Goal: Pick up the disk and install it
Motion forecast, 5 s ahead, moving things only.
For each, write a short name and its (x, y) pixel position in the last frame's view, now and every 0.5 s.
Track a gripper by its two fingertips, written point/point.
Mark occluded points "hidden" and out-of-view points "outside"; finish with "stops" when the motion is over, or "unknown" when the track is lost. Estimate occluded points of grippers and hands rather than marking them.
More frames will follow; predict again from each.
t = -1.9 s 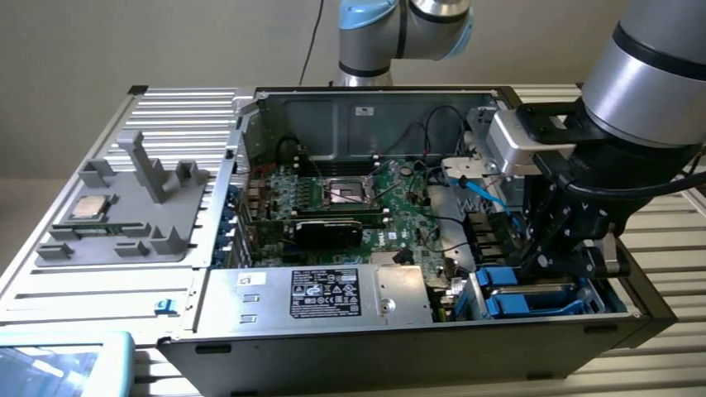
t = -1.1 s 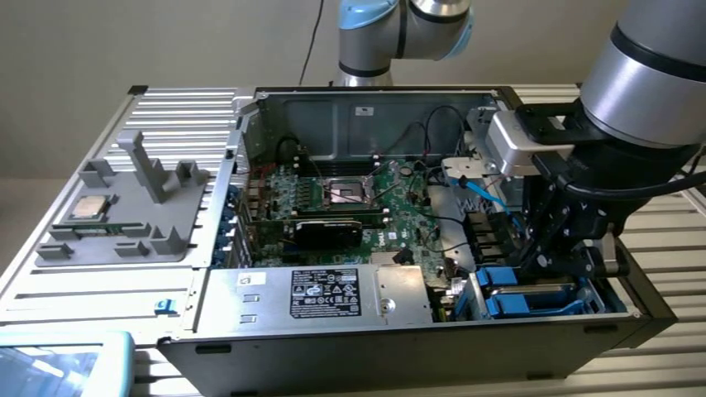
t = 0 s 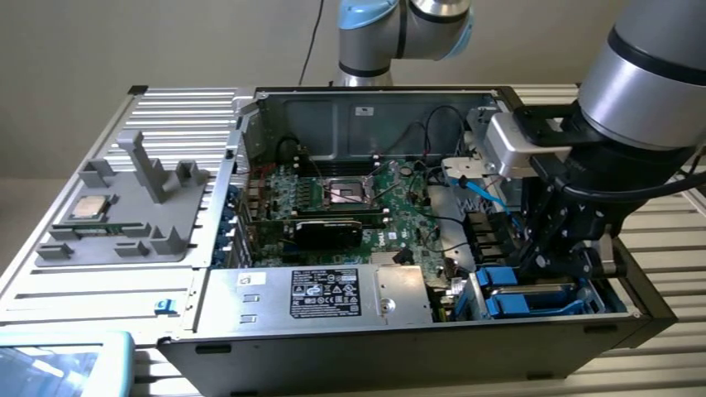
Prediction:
gripper: (531, 260)/(534, 265) (531, 261)/(533, 266) (530, 262)/(532, 267) (529, 263)/(532, 268) (529, 263)/(532, 268) (529, 259)/(534, 268) (537, 248)/(543, 260) (551, 239)/(557, 251) (555, 236)/(561, 249) (558, 241)/(560, 244) (560, 242)/(560, 242)

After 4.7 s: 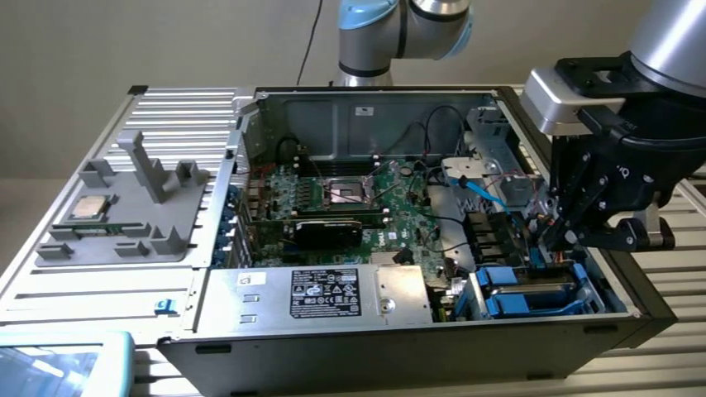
gripper: (559, 242)/(560, 242) (560, 242)/(560, 242) (560, 241)/(560, 242) (560, 241)/(560, 242) (558, 240)/(559, 241) (555, 237)/(555, 237) (550, 229)/(550, 230) (544, 222)/(545, 222) stops

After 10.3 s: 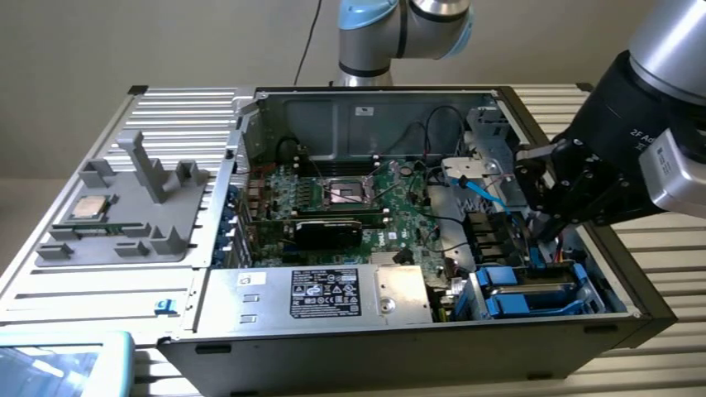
gripper: (544, 230)/(545, 231) (548, 230)/(548, 230) (551, 228)/(551, 228) (552, 227)/(553, 227) (552, 227)/(553, 227) (553, 230)/(554, 230) (552, 233)/(553, 233) (550, 237)/(550, 237) (550, 242)/(550, 242) (547, 246)/(547, 246) (544, 250)/(545, 250)

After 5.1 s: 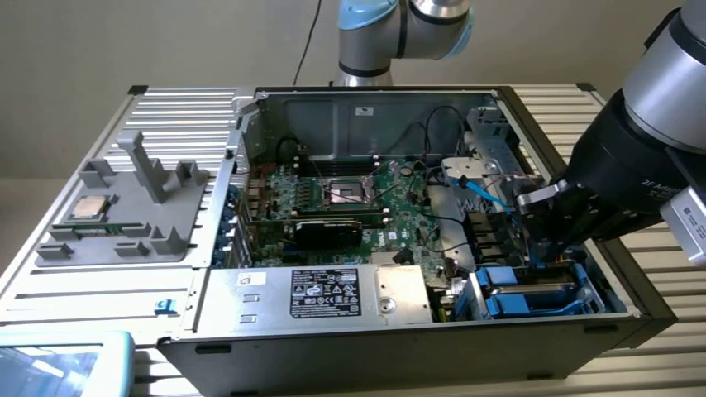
gripper: (544, 251)/(545, 251) (543, 255)/(543, 255) (541, 258)/(542, 258) (540, 260)/(540, 260) (539, 262)/(539, 262) (538, 262)/(539, 262) (544, 257)/(544, 257) (554, 257)/(554, 257) (559, 258)/(559, 258) stops

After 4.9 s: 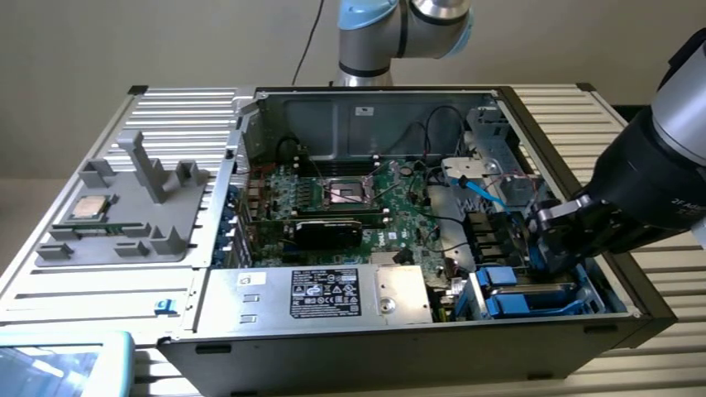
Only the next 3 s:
gripper: (559, 260)/(560, 260) (557, 262)/(558, 262) (556, 264)/(556, 264) (557, 262)/(558, 262) (567, 249)/(568, 249) (575, 231)/(575, 231) (572, 216)/(572, 216)

